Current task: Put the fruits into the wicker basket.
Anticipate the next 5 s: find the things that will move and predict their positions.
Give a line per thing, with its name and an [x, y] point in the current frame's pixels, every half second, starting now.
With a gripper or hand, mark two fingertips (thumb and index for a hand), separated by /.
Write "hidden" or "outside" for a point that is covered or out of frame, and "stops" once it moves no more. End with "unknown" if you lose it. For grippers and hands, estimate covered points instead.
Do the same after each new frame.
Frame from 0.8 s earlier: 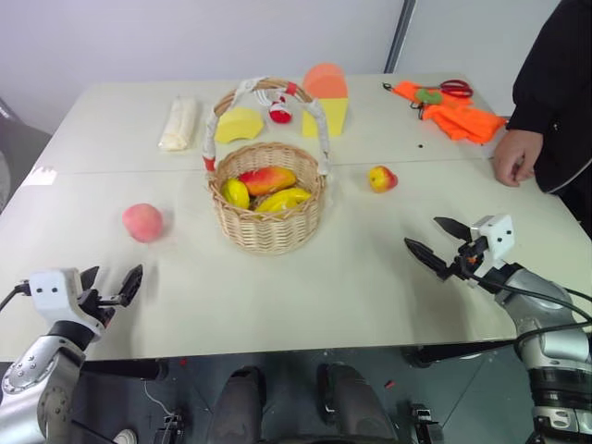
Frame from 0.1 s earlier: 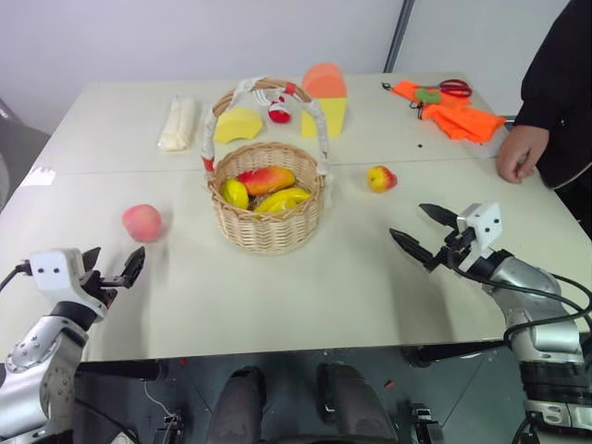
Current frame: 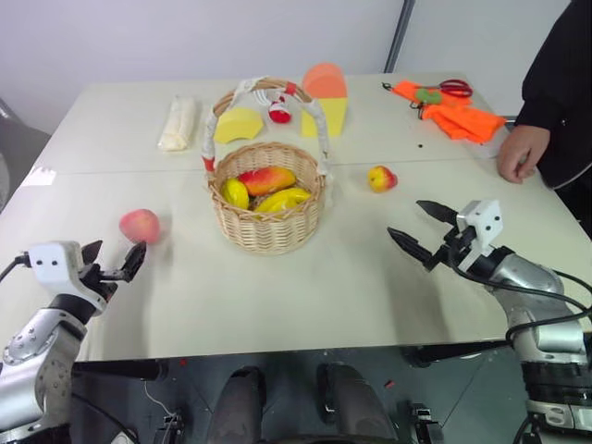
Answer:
pink peach: [140, 228] [163, 219] [157, 221] [163, 223] [202, 209] [241, 195] [247, 192] [248, 193] [247, 193] [243, 193] [241, 194]
red-yellow apple: [382, 179] [382, 179] [378, 179] [376, 179] [376, 179] [376, 179] [375, 177] [385, 175] [325, 173] [283, 179] [289, 190]
wicker basket: [266, 187] [266, 187] [263, 187] [262, 187] [262, 187] [262, 187] [259, 187] [260, 187] [259, 187] [255, 187] [254, 187]
yellow banana: [282, 201] [282, 201] [279, 201] [278, 201] [278, 201] [278, 201] [276, 201] [278, 201] [276, 201] [271, 201] [269, 201]
yellow-green starfruit: [235, 194] [235, 194] [232, 194] [230, 194] [229, 193] [228, 193] [225, 192] [226, 192] [225, 192] [221, 193] [220, 193]
left gripper: [103, 240]/[145, 241] [110, 201]/[154, 204] [132, 206]/[161, 209] [148, 211]/[173, 218] [189, 203]/[214, 219] [229, 195]/[255, 221] [242, 197]/[268, 227] [231, 198]/[258, 228] [205, 200]/[233, 228] [198, 199]/[226, 226] [204, 195]/[233, 224]
right gripper: [387, 228]/[415, 202] [346, 258]/[363, 215] [333, 261]/[349, 216] [334, 248]/[354, 205] [349, 215]/[375, 183] [363, 182]/[396, 161] [360, 177]/[388, 161] [374, 183]/[398, 168] [315, 184]/[339, 163] [286, 183]/[313, 156] [306, 172]/[331, 148]
human hand: [520, 175]/[520, 182] [522, 174]/[520, 181] [541, 158]/[546, 171] [546, 154]/[548, 161] outside outside outside outside outside outside outside

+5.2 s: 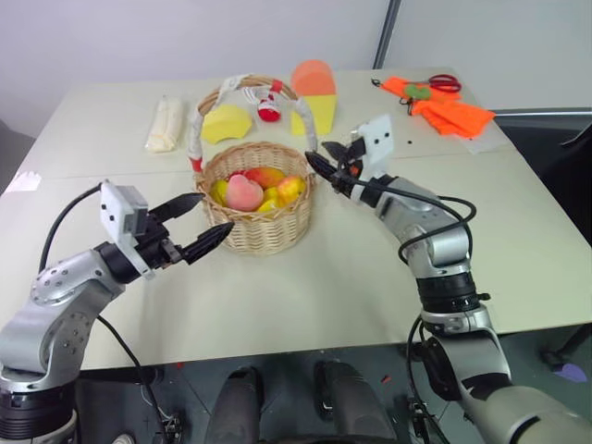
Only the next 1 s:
pink peach: [243, 194] [315, 163] [412, 145]
red-yellow apple: [291, 190] [368, 158] [449, 161]
wicker basket: [256, 187] [335, 155] [423, 150]
red-orange mango: [256, 180] [327, 150] [416, 148]
yellow banana: [272, 201] [344, 171] [425, 165]
yellow-green starfruit: [222, 193] [296, 162] [386, 147]
left gripper: [205, 194]/[234, 223] [203, 198]/[232, 225] [224, 184]/[251, 214]
right gripper: [305, 153]/[321, 142] [392, 117]/[409, 114] [475, 127]/[492, 123]

